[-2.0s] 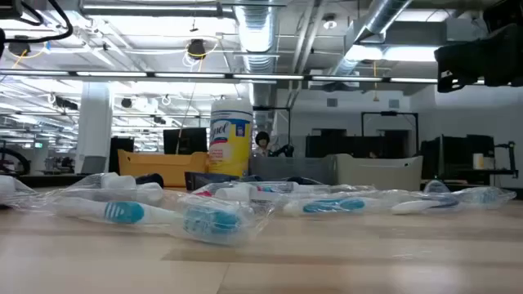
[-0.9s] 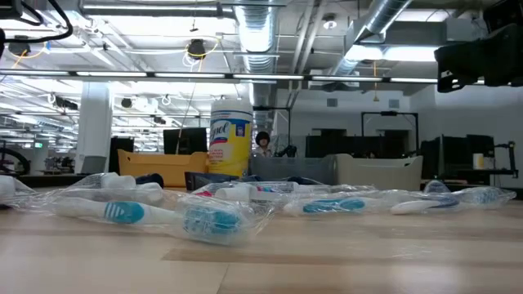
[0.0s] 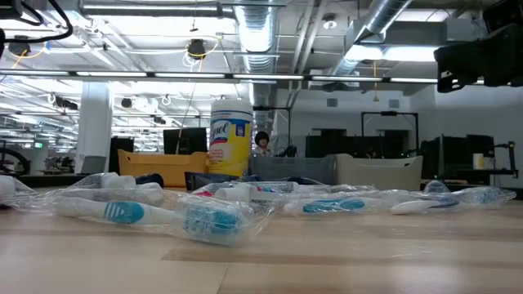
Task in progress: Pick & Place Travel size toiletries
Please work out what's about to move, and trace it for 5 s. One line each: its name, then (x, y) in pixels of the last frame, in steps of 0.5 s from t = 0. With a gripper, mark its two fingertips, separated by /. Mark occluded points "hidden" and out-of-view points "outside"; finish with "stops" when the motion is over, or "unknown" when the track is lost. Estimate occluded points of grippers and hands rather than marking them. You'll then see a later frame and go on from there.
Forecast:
wrapped dark blue toothbrush: (448, 201) (448, 201) (448, 201) (448, 201) (448, 201) (448, 201) (449, 201) (442, 202) (439, 201) (434, 177) (421, 143)
wrapped teal-handled toothbrush: (345, 203) (345, 203) (345, 203) (345, 203) (345, 203) (345, 203) (345, 203) (345, 203) (345, 203) (341, 202) (334, 200)
robot's right gripper: (434, 58)/(432, 59) (421, 51)/(420, 52) (411, 54)/(410, 56) (414, 41)/(408, 52) (440, 95)/(414, 104) (505, 173)/(461, 174) outside/(479, 219) (471, 163)/(438, 163) (498, 228)/(462, 221) (472, 200)/(467, 199) (414, 116)/(412, 116)

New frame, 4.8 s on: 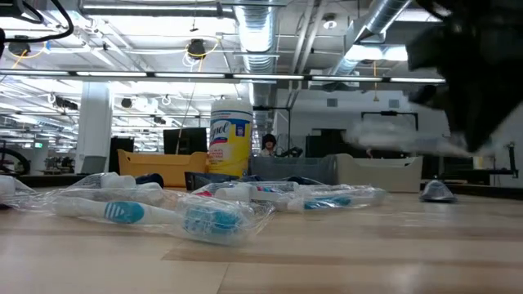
wrapped dark blue toothbrush: (428, 141) (410, 145) (393, 149) hidden hidden hidden hidden hidden hidden hidden hidden
wrapped teal-handled toothbrush: (334, 200) (334, 200) (334, 200) (334, 200) (334, 200) (334, 200) (334, 200) (334, 200) (338, 200) (343, 200) (348, 200)
robot's right gripper: (458, 147)/(452, 147) (393, 110)/(392, 109) (398, 141)/(398, 139) (401, 159)/(400, 157) (383, 137)/(383, 131) (372, 111)/(355, 110) (365, 146)/(337, 141) (343, 170)/(313, 163) (330, 183)/(299, 177) (353, 203)/(322, 196) (343, 203)/(322, 198)

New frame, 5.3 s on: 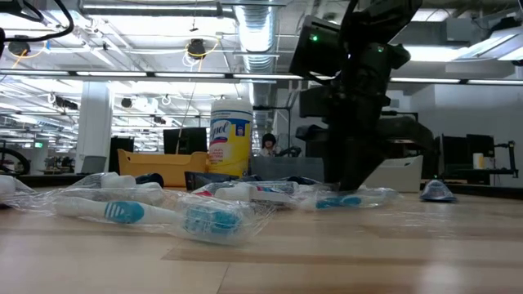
wrapped red toothbrush: (342, 194) (342, 172) (337, 100) (369, 128) (376, 153) hidden hidden hidden hidden hidden hidden
wrapped teal-handled toothbrush: (348, 200) (352, 199) (352, 199) (352, 199) (352, 199) (352, 199) (352, 199) (352, 199) (353, 199) (350, 197) (328, 170)
robot's right gripper: (339, 202)/(330, 200) (336, 174)/(334, 174) (330, 100)/(329, 100) (359, 132)/(360, 132) (368, 162)/(368, 162) (363, 149)/(363, 147) (347, 91)/(338, 96) (382, 109)/(350, 116) (404, 204)/(370, 202) (388, 216)/(375, 213) (361, 173)/(352, 172)

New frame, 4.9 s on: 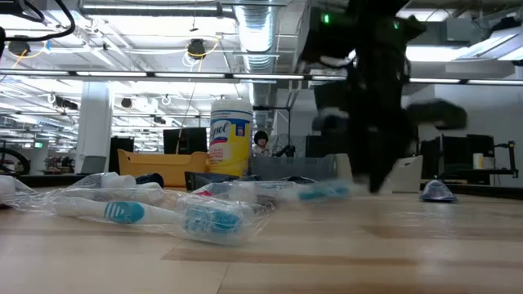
wrapped teal-handled toothbrush: (335, 190) (315, 109) (352, 112) (367, 144) (384, 158) hidden hidden hidden hidden hidden hidden
robot's right gripper: (368, 189)/(358, 187) (336, 113)/(333, 113) (367, 119)/(368, 117) (384, 149)/(385, 147) (390, 162)/(390, 160) (373, 144)/(375, 141) (332, 55)/(330, 68) outside outside outside outside

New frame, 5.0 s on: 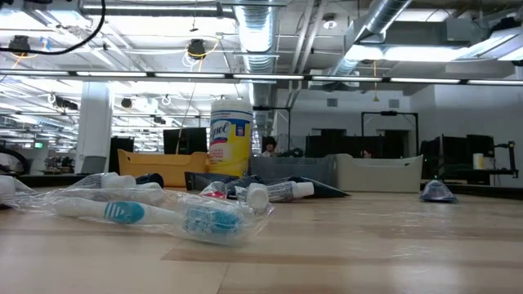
wrapped white and teal toothbrush: (150, 215) (150, 215) (150, 215) (150, 215) (150, 215) (150, 215) (150, 215) (150, 215) (150, 215) (141, 218) (212, 92)
robot's left gripper: outside outside outside outside outside outside (202, 28)/outside (191, 128)/(124, 106) (167, 204)/(98, 213) (147, 217)/(129, 221) (223, 93)/(219, 91)
robot's right gripper: outside outside outside (463, 30)/(463, 30) (471, 37)/(471, 37) (470, 42)/(470, 42) stops

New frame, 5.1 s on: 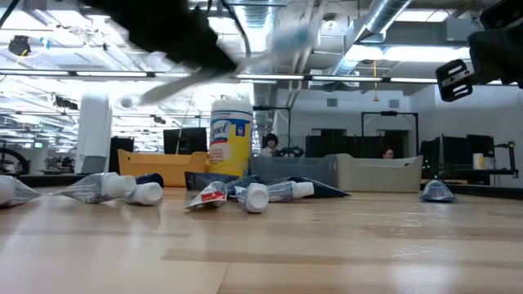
wrapped white and teal toothbrush: (226, 67) (287, 38) (324, 61) (340, 62) (337, 34) (323, 9) (316, 8) stops
robot's left gripper: (245, 62)/(244, 60) (301, 29)/(302, 28) (344, 60)/(346, 60) (341, 68)/(343, 67) (347, 13)/(349, 11) outside outside outside outside outside outside
robot's right gripper: (470, 42)/(470, 42) (470, 42)/(470, 42) (469, 43)/(469, 43) (470, 42)/(469, 42) (470, 42)/(470, 42) outside (400, 15)/(400, 15) outside/(361, 15) outside outside outside

